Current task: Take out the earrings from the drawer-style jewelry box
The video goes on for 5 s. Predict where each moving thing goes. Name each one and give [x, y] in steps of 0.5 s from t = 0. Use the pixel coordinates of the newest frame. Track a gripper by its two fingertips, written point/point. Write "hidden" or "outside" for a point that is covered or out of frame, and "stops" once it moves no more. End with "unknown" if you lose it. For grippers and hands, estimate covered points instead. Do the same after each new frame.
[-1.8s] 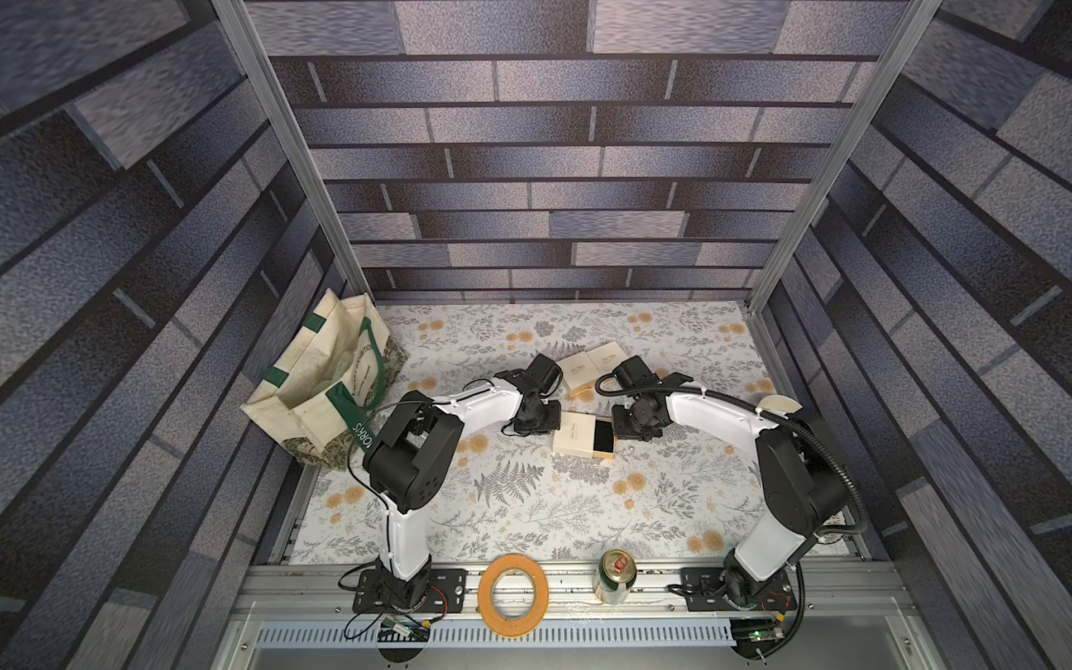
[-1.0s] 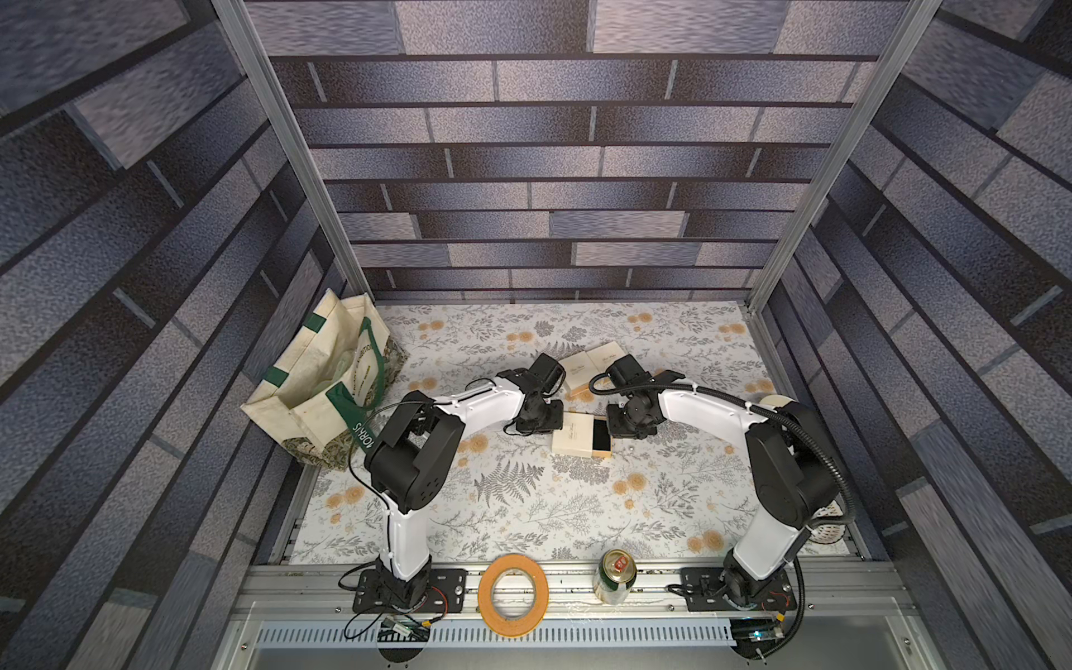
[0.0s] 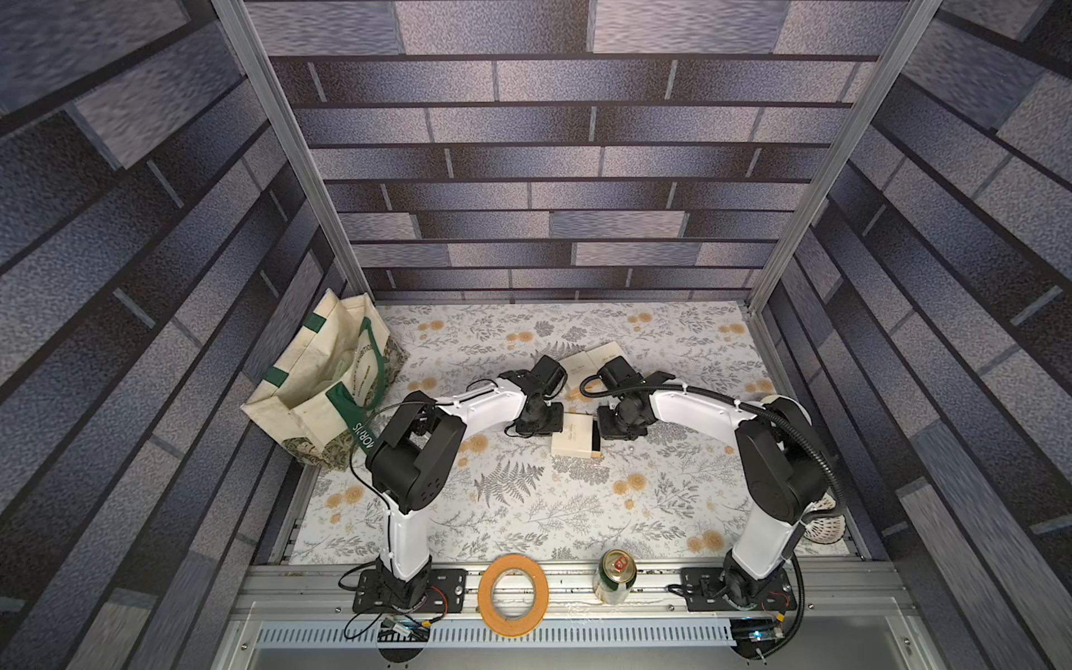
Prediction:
cream drawer-style jewelry box: [576, 372] [576, 372] [576, 372] [576, 372] [576, 372] [576, 372] [576, 372] [576, 372] [578, 374] [581, 397] [581, 404]
robot's left gripper: [552, 432]/[552, 432] [552, 432]/[553, 432] [552, 432]/[552, 432] [548, 435]/[548, 435] [541, 439]/[541, 439] [531, 427]/[536, 426] [533, 364]/[538, 362] [534, 369]/[540, 367] [524, 386]/[531, 383] [527, 377]/[534, 374] [545, 366]/[551, 364]
robot's right gripper: [602, 435]/[612, 435] [593, 436]/[603, 436] [592, 435]/[602, 435] [588, 438]/[598, 438] [582, 442]/[592, 441] [588, 433]/[599, 432] [580, 368]/[592, 368] [565, 361]/[576, 361] [562, 374]/[572, 374] [564, 399]/[572, 398] [579, 413]/[588, 412]

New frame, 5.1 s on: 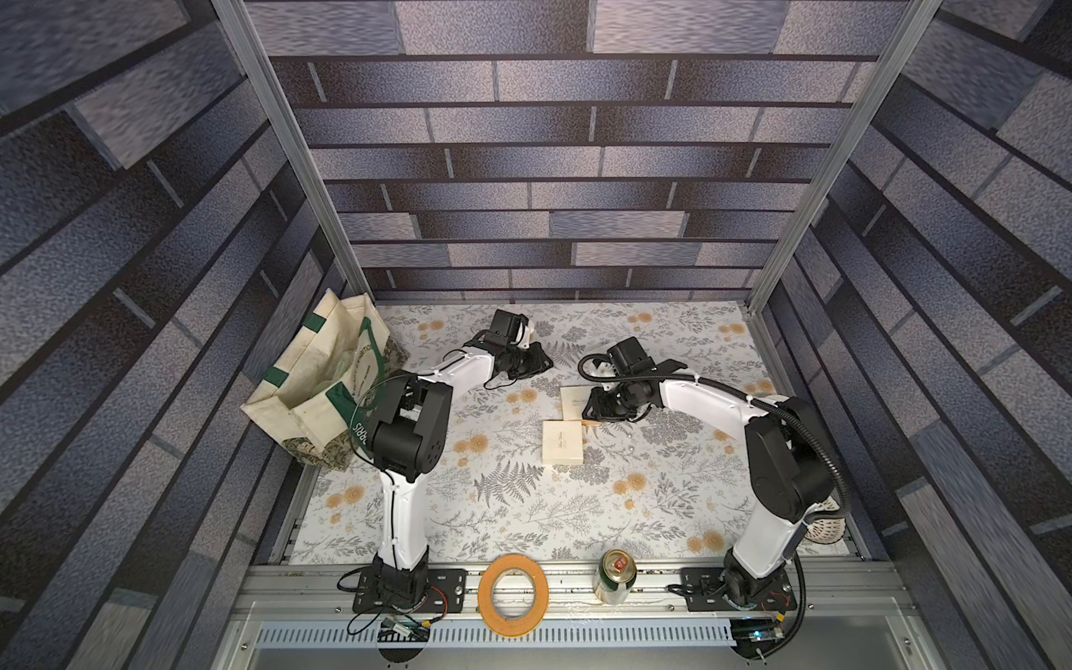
robot's left gripper: [548, 367]/[554, 365] [560, 368]/[566, 366] [564, 372]/[570, 370] [567, 379]/[573, 378] [555, 386]/[561, 385] [560, 403]/[567, 402] [553, 403]/[561, 401] [544, 400]/[551, 398] [549, 404]/[557, 403] [544, 399]/[552, 398] [566, 377]/[573, 375]
robot's right gripper: [583, 418]/[590, 418] [589, 428]/[596, 429] [591, 426]/[599, 426] [589, 415]/[596, 415] [590, 410]/[597, 411] [593, 396]/[601, 396] [588, 404]/[595, 405] [580, 408]/[587, 408] [579, 396]/[588, 397] [591, 405]/[600, 405] [597, 401]/[606, 402]

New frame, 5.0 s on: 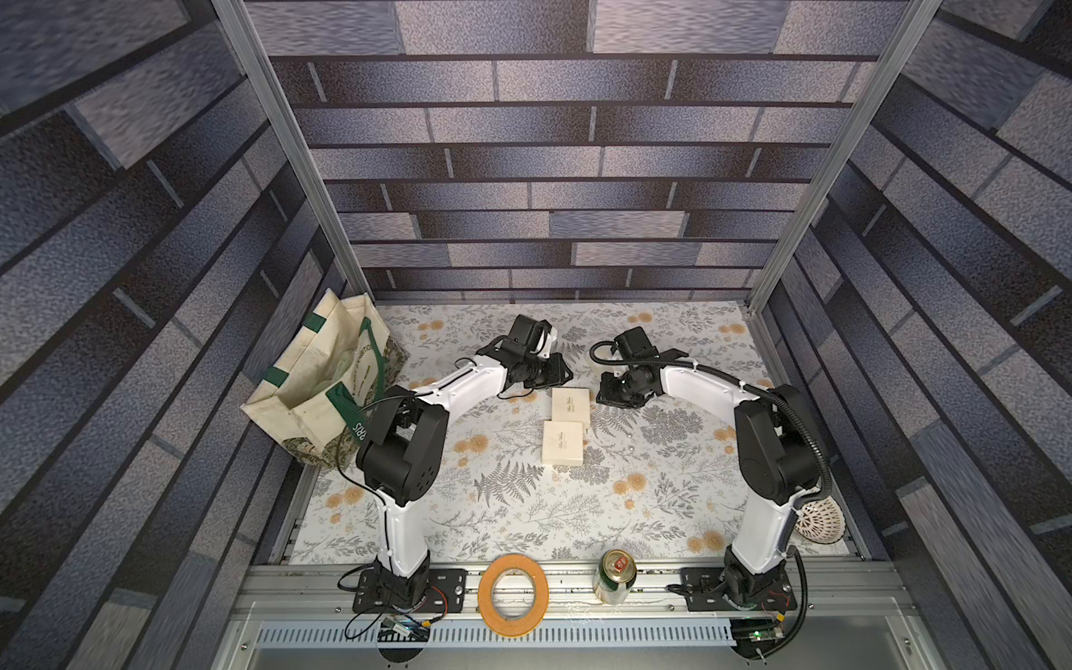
robot's left gripper: [566, 379]/[574, 377] [567, 404]/[574, 402] stops

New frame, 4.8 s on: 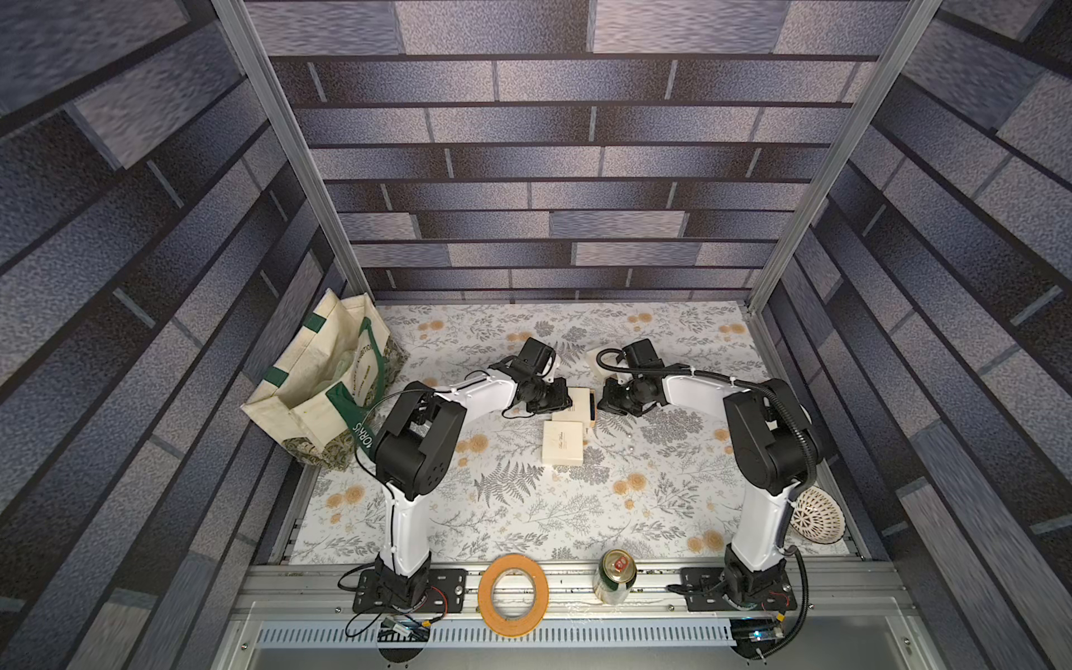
robot's right gripper: [600, 406]/[600, 406] [603, 407]/[603, 407] [606, 407]/[606, 407] [609, 409]/[609, 409] [613, 411]/[614, 411] [618, 414]/[618, 414] [619, 414]/[623, 416] [616, 398]/[624, 400] [597, 397]/[604, 398] stops

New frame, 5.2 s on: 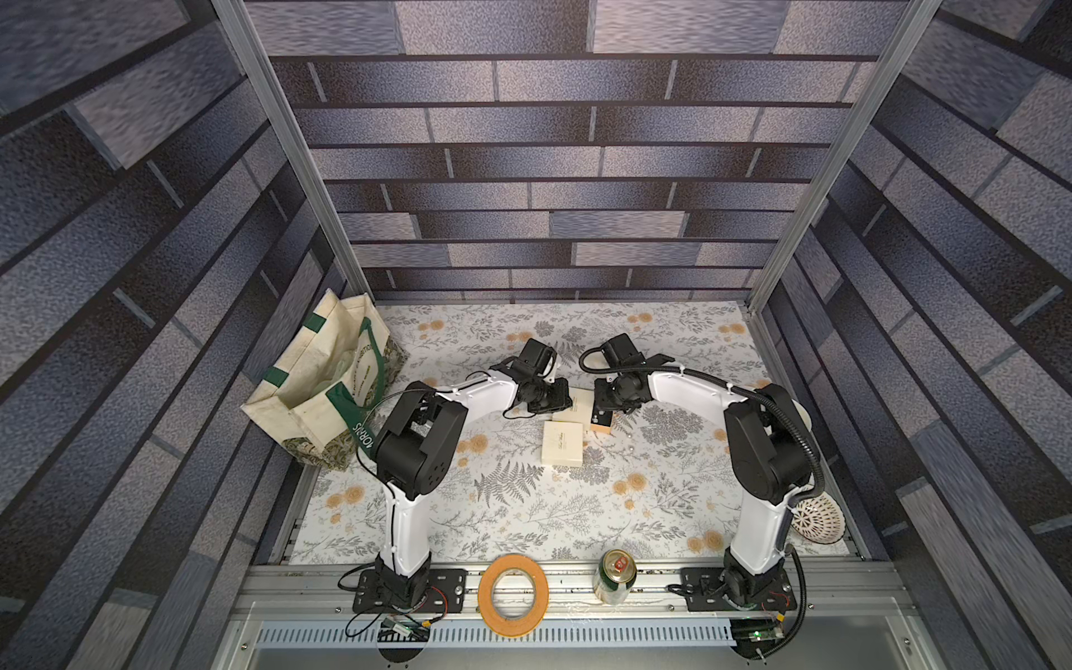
robot's right gripper: [600, 403]/[604, 403] [598, 407]/[604, 407] [597, 407]/[603, 407] [597, 407]/[602, 407] [598, 407]/[601, 407] [599, 406]/[601, 406] [601, 399]/[602, 399] [620, 392]/[621, 392] [631, 406]/[633, 406] [628, 417]/[630, 418] [623, 417]/[632, 418]

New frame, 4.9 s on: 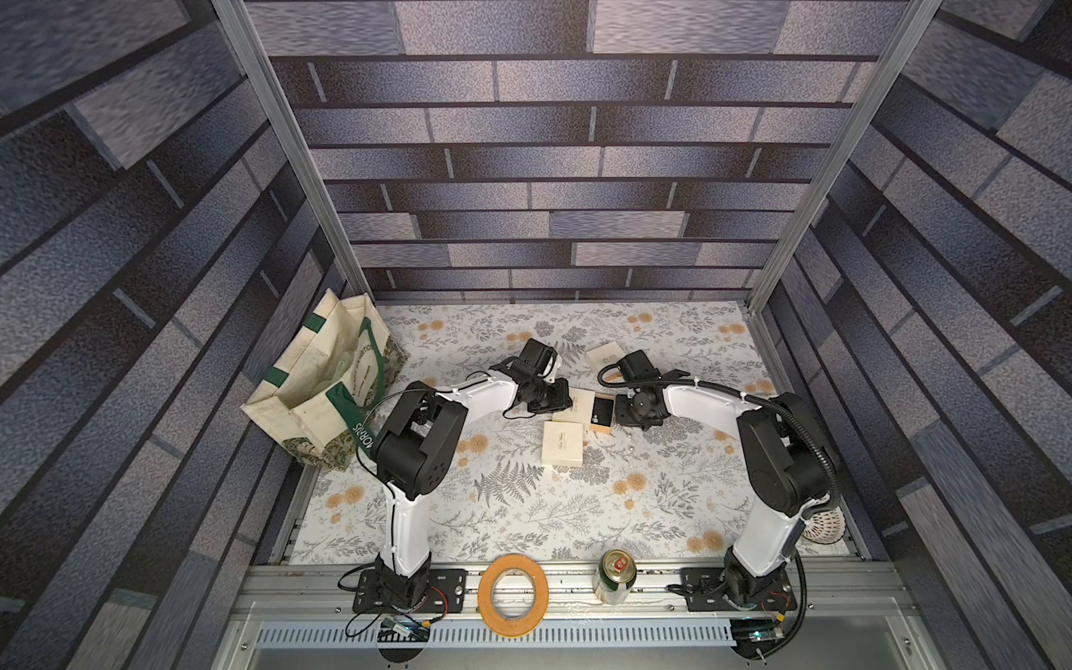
robot's right gripper: [624, 419]/[632, 419] [612, 405]/[621, 405] [593, 410]/[601, 409] [594, 410]/[600, 409] [595, 415]/[601, 415] [593, 416]/[598, 415] [595, 416]/[597, 415] [597, 413]/[598, 413] [600, 405]/[600, 405] [607, 402]/[608, 402] [609, 410]/[610, 410]

